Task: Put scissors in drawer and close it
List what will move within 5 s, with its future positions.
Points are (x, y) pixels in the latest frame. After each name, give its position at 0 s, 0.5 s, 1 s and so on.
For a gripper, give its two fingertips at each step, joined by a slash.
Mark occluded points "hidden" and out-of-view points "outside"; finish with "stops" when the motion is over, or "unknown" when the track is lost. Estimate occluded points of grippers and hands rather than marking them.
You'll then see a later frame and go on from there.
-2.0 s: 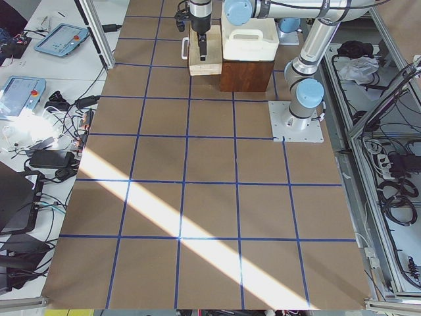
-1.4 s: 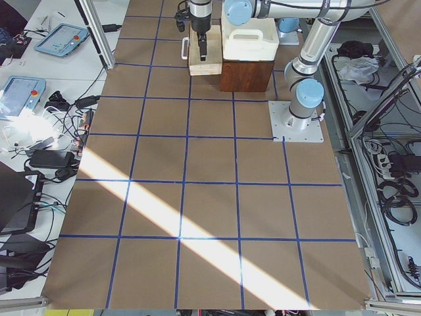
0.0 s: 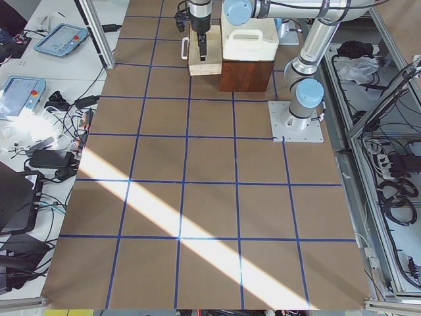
robot's right gripper: outside outside (209, 5)/(197, 3) (210, 6)/(198, 5) (208, 7)/(200, 6) (208, 7)/(203, 6) (207, 5)/(203, 5) outside outside outside (192, 12)/(187, 11)

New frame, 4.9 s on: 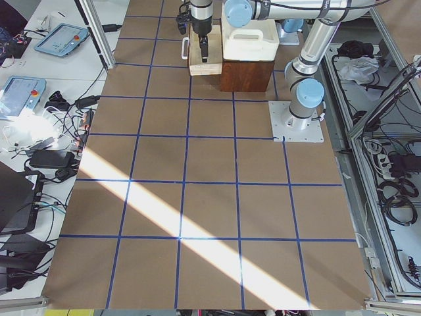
orange-handled scissors: hidden hidden (201, 42) (203, 43) (204, 46) (205, 48) stops
robot's right gripper: (190, 8)/(185, 6) (198, 29)/(192, 29) (201, 37)/(195, 37) (203, 42)/(198, 42) (207, 47)/(201, 47) (209, 49)/(203, 49) (209, 50)/(204, 50) (209, 51)/(204, 51) (209, 51)/(202, 51) (212, 46)/(196, 45) (210, 32)/(194, 29)

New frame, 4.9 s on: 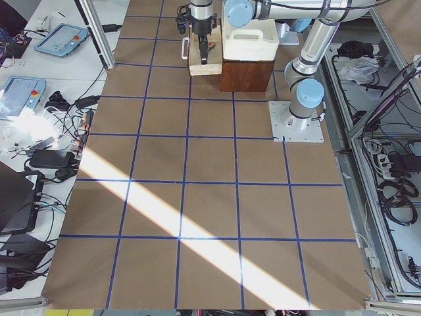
wooden drawer with white handle: (205, 50) (205, 50) (205, 50) (205, 50) (205, 50) (205, 50) (205, 50) (205, 50) (207, 50) (212, 49) (218, 49)
robot's left gripper: (204, 65)/(203, 52) (202, 67)/(201, 55) (198, 67)/(196, 54) (184, 65)/(184, 51) (174, 58)/(173, 45) (173, 60)/(172, 48) (177, 65)/(175, 53) (181, 64)/(179, 53) (187, 63)/(184, 52) (190, 61)/(187, 51) (195, 60)/(192, 50)
robot's right gripper: (210, 35)/(194, 33) (211, 15)/(197, 9) outside outside stops

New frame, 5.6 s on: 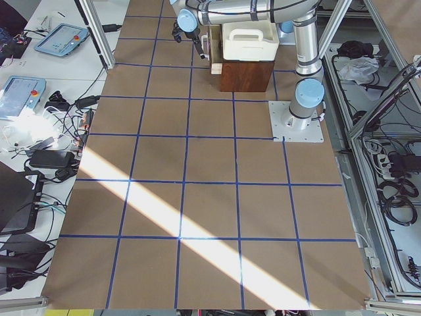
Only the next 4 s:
wooden drawer with white handle: (226, 49) (230, 49) (235, 49) stops
robot's left gripper: (204, 58)/(200, 49) (210, 57)/(206, 49) (214, 57)/(211, 49) (216, 56)/(213, 49) (204, 57)/(201, 48) (181, 55)/(179, 44) (173, 58)/(170, 46) (185, 58)/(185, 45) (196, 56)/(196, 42)

